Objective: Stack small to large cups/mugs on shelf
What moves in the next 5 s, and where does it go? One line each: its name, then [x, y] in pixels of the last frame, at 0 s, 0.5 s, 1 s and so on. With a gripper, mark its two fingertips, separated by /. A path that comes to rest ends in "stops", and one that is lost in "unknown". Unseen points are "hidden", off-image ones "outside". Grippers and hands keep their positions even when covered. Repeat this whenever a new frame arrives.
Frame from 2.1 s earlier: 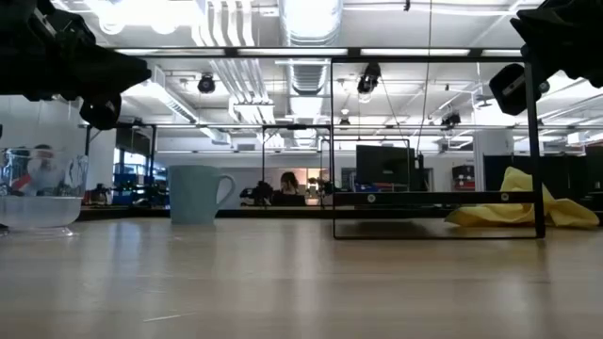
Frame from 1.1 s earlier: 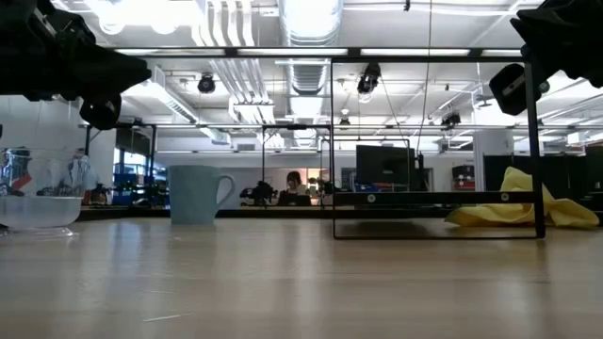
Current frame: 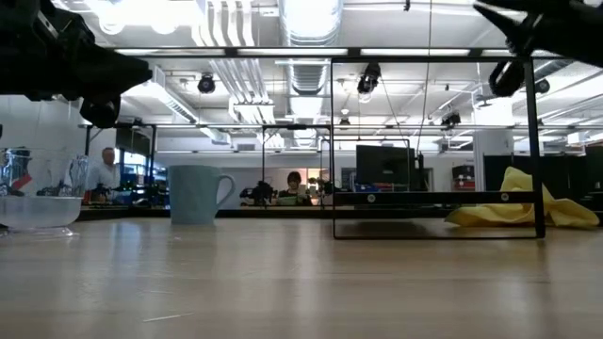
robot's left gripper: [149, 81]/[146, 76] [149, 47]/[146, 41] [146, 2]/outside [87, 1]/outside [57, 48]/[51, 41] [52, 108]/[47, 104] [49, 143]/[38, 141] [73, 142]/[64, 140] [58, 154]/[49, 153] [65, 164]/[56, 164] [62, 171]/[61, 171]
robot's right gripper: outside/[477, 1] outside [426, 10]/[426, 25] [412, 43]/[413, 55] [411, 51]/[414, 61] stops

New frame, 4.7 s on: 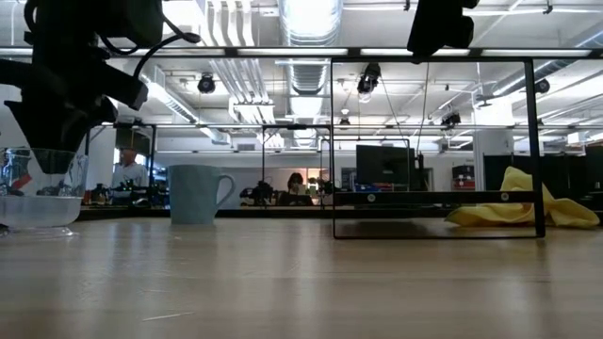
clear glass mug: [38, 191] [72, 161] [145, 96] [236, 56] [328, 77] [359, 117] [353, 132] [353, 148] [364, 147] [369, 142] [374, 137]
robot's left gripper: [62, 170]/[54, 170] [61, 171]/[61, 171] [122, 116]/[122, 116] [245, 22]/[245, 22] [324, 62]/[324, 62] [346, 118]/[346, 118] [337, 128]/[337, 128] [335, 141]/[335, 141] [342, 144]/[342, 144] [347, 140]/[347, 140] [357, 132]/[357, 132]
robot's right gripper: [412, 52]/[415, 63] [412, 52]/[415, 63] [412, 52]/[415, 63] [410, 54]/[413, 64] [406, 38]/[411, 43] [423, 30]/[428, 34] [425, 34]/[430, 37] [425, 36]/[431, 40] [401, 89]/[407, 89] [391, 115]/[397, 114] [386, 111]/[392, 109]

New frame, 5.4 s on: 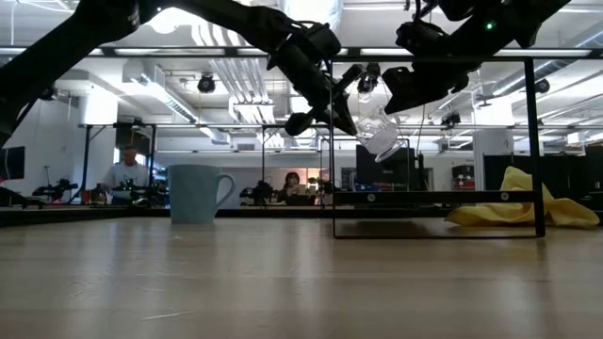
clear glass mug: [379, 134] [379, 133] [380, 132] [381, 132] [381, 132] [391, 154] [388, 165] [382, 169] [375, 171] stops
robot's left gripper: [357, 132]/[357, 132] [355, 133]/[355, 133] [356, 132]/[356, 132] [359, 128]/[359, 128] [361, 127]/[361, 127] [359, 124]/[364, 118] [363, 116]/[369, 111] [369, 108]/[374, 102] stops
robot's right gripper: [387, 112]/[393, 110] [386, 111]/[392, 109] [385, 114]/[390, 112] [385, 109]/[386, 109] [386, 110]/[387, 110] [399, 132]/[400, 132] [403, 147]/[403, 147] [395, 144]/[395, 144] [385, 156]/[386, 156] [385, 162]/[388, 163] [385, 153]/[388, 155]

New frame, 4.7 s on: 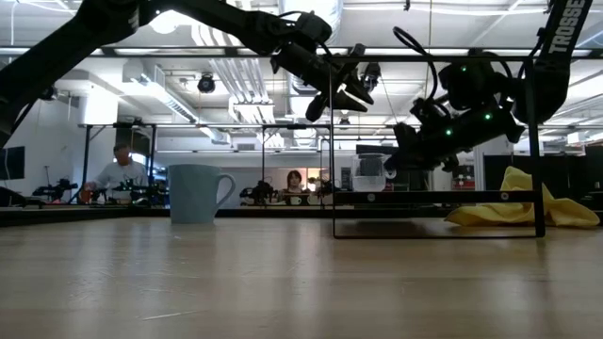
robot's left gripper: [368, 107]/[373, 101] [368, 106]/[373, 100] [338, 90]/[343, 85] [267, 93]/[271, 89] [221, 103]/[221, 101] [200, 133]/[201, 132] [207, 146]/[209, 146] [207, 155]/[209, 155] [206, 169]/[208, 169] [206, 173]/[208, 174] [208, 173]/[209, 173]
robot's right gripper: [385, 164]/[389, 166] [387, 140]/[390, 141] [411, 103]/[413, 107] [436, 100]/[438, 104] [445, 116]/[446, 121] stops

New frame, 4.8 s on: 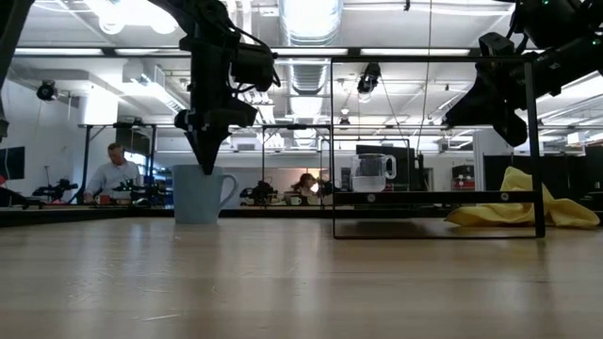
light blue ceramic mug: [202, 194] [215, 186] [289, 132] [316, 112] [355, 122] [364, 135] [367, 149] [370, 156] [382, 161] stops
robot's left gripper: [208, 173]/[208, 174] [220, 164]/[220, 164] [286, 109]/[286, 109] [312, 86]/[312, 86] [359, 90]/[359, 90] [360, 119]/[360, 119] [363, 126]/[363, 126] [364, 131]/[365, 131] [375, 126]/[376, 125] [378, 133]/[380, 132] [375, 114]/[377, 113]
robot's right gripper: [446, 116]/[447, 121] [446, 116]/[447, 121] [446, 117]/[447, 121] [446, 116]/[447, 121] [445, 116]/[447, 121] [446, 117]/[447, 122] [446, 117]/[447, 122] [446, 117]/[447, 122] [446, 117]/[447, 122] [446, 116]/[447, 120] [439, 103]/[440, 108]

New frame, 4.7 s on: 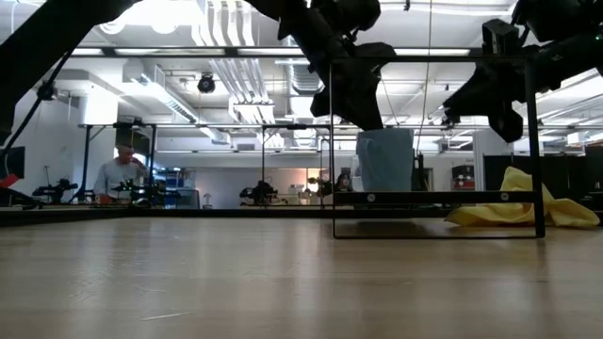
light blue ceramic mug: [385, 162] [386, 162] [386, 162] [387, 162] [385, 162] [375, 162] stops
robot's left gripper: [378, 134]/[380, 133] [370, 112]/[372, 111] [343, 130]/[343, 130] [347, 146]/[347, 146] [369, 144]/[369, 144] [383, 133]/[383, 133] [370, 120]/[370, 120] [378, 141]/[378, 141] [389, 133]/[389, 133] [392, 132]/[392, 132] [399, 101]/[399, 101]
robot's right gripper: [444, 106]/[445, 111] [436, 113]/[438, 118] [424, 131]/[424, 131] [424, 138]/[424, 138] [419, 141]/[419, 141] [401, 142]/[401, 142] [408, 121]/[408, 121] [412, 121]/[412, 121] [413, 130]/[413, 130] [411, 114]/[411, 114] [414, 110]/[414, 110]

